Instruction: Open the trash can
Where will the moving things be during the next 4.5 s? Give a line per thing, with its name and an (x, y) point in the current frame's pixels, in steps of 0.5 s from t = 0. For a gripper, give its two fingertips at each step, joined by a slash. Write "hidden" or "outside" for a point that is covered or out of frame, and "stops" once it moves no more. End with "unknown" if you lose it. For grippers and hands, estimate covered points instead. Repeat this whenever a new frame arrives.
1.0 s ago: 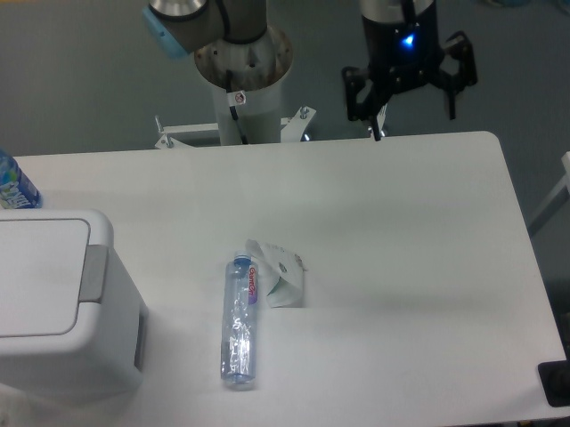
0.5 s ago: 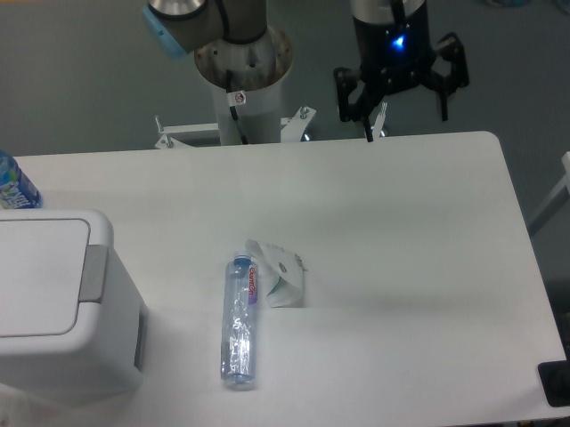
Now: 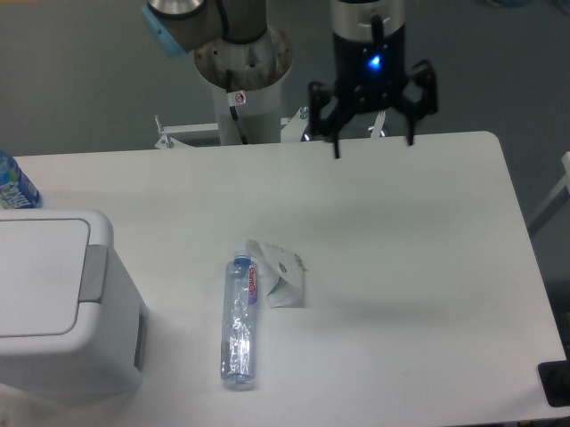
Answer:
gripper: (405, 138)/(338, 151) (326, 196)/(257, 203) (236, 242)/(164, 249) (192, 261)/(119, 267) (175, 267)/(102, 273) (171, 270)/(99, 276) (172, 271)/(100, 276) (173, 273)/(101, 278) (171, 271)/(97, 275) (304, 230)/(232, 253)

